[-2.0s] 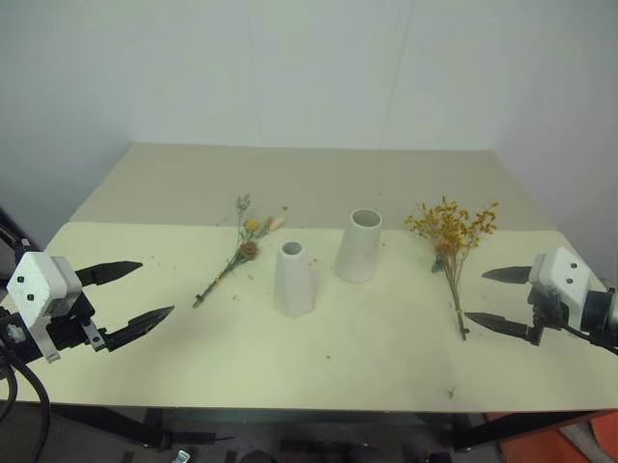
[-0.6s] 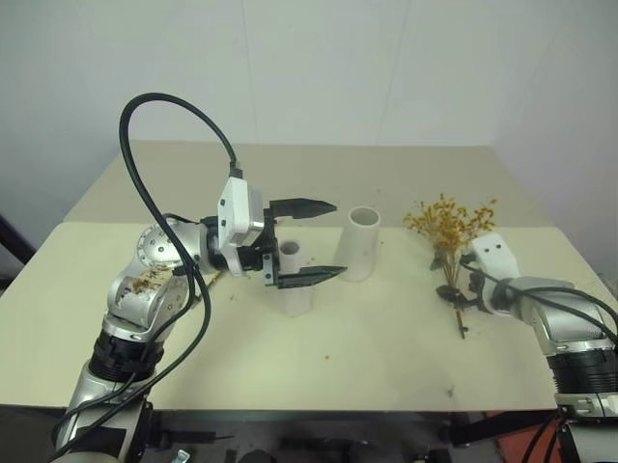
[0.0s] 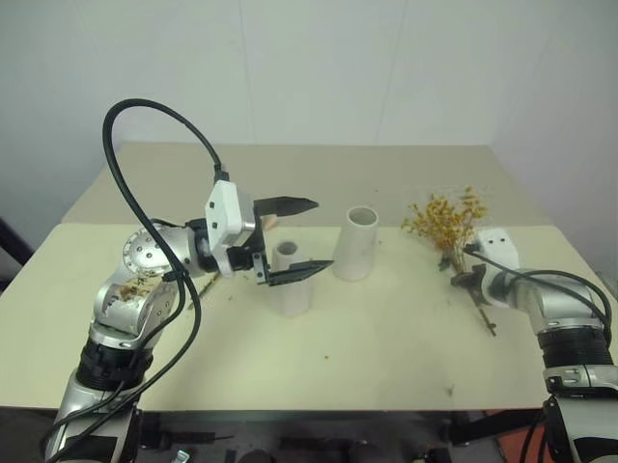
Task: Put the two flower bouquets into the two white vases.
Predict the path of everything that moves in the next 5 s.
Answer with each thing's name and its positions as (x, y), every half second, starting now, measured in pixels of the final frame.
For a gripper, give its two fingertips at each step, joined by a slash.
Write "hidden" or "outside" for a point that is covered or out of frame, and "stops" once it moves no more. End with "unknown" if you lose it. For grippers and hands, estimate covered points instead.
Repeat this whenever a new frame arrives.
yellow flower bouquet: (452, 242) (515, 82) (462, 70) (417, 92) (398, 115) (368, 138) (405, 157) (396, 173) (392, 179) (400, 179) (403, 179)
left gripper: (319, 205)/(334, 261) (294, 193)/(312, 248) (276, 197)/(297, 249) (272, 199)/(292, 251) (264, 207)/(285, 258) (266, 205)/(288, 257) (266, 205)/(288, 257) (248, 208)/(272, 257) (209, 224)/(222, 256) (206, 250)/(196, 261) (237, 256)/(227, 264)
right gripper: (458, 276)/(452, 281) (476, 140)/(469, 141) (415, 118)/(410, 118) (376, 145)/(372, 145) (364, 169)/(359, 169) (374, 173)/(342, 186) (417, 181)/(380, 188) (400, 201)/(370, 231) (382, 233)/(364, 275) (377, 251)/(368, 300) (383, 249)/(372, 294)

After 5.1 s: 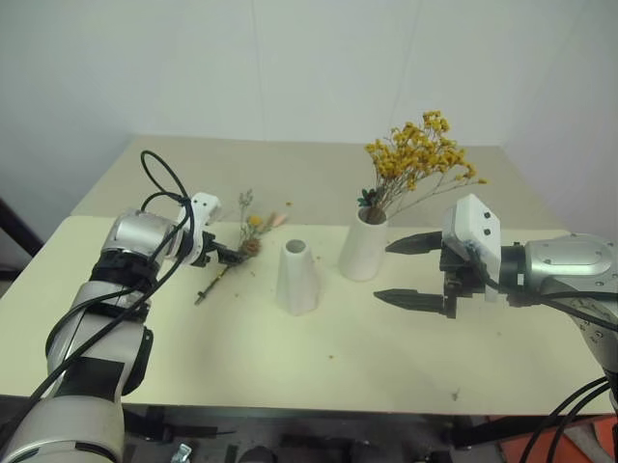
mixed bouquet with pine cone: (246, 245) (246, 244) (246, 243) (226, 160) (204, 61) (217, 72) (242, 102) (265, 118) (275, 135) (289, 161) (296, 188)
left gripper: (243, 257)/(234, 264) (241, 261)/(231, 267) (235, 261)/(230, 267) (231, 187)/(229, 192) (227, 108)/(232, 113) (241, 115)/(245, 120) (262, 148)/(266, 151) (280, 161)/(284, 164) (288, 175)/(291, 179) (297, 199)/(301, 203) (295, 214)/(304, 223)

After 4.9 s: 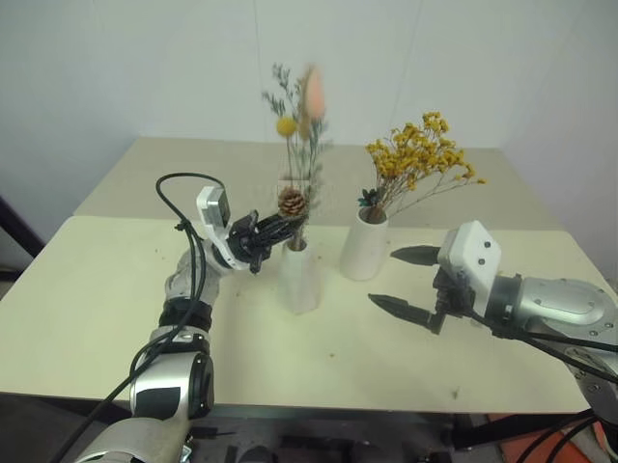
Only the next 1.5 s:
mixed bouquet with pine cone: (297, 181) (291, 212) stops
left gripper: (297, 214)/(308, 218) (285, 212)/(286, 243) (207, 210)/(221, 248) (165, 230)/(189, 265)
right gripper: (390, 254)/(368, 296) (391, 254)/(369, 295) (396, 258)/(375, 297) (452, 259)/(431, 299)

